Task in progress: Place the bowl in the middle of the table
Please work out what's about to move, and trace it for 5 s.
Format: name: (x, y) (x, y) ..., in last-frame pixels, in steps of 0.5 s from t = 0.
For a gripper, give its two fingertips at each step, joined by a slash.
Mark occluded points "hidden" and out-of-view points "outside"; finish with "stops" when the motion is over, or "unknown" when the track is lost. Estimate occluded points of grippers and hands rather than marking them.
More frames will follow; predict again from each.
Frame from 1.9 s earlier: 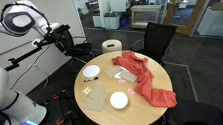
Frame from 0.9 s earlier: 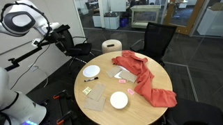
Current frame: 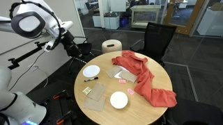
gripper: (84, 58)/(82, 54) (93, 65)/(90, 59) (93, 65)/(90, 59) (98, 76)/(96, 68) (106, 86)/(104, 77) (110, 93)/(108, 84) (111, 93)/(108, 84) (114, 94)/(111, 85) (115, 94)/(111, 85) (115, 96)/(111, 87) (117, 97)/(113, 89)

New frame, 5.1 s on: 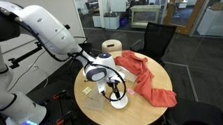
white bowl: (119, 100) (119, 100) (120, 103) (120, 98) (120, 92) (117, 83) (112, 77) (111, 75) stops
gripper: (118, 98)/(114, 89) (121, 100)/(117, 93) (120, 98)/(119, 96) (120, 95)/(120, 95) (118, 88)/(117, 88) (114, 80)/(113, 79) (110, 74)/(109, 74) (108, 73)/(107, 72) (108, 74)/(106, 71) (108, 70)/(104, 66) (104, 67)/(101, 63)

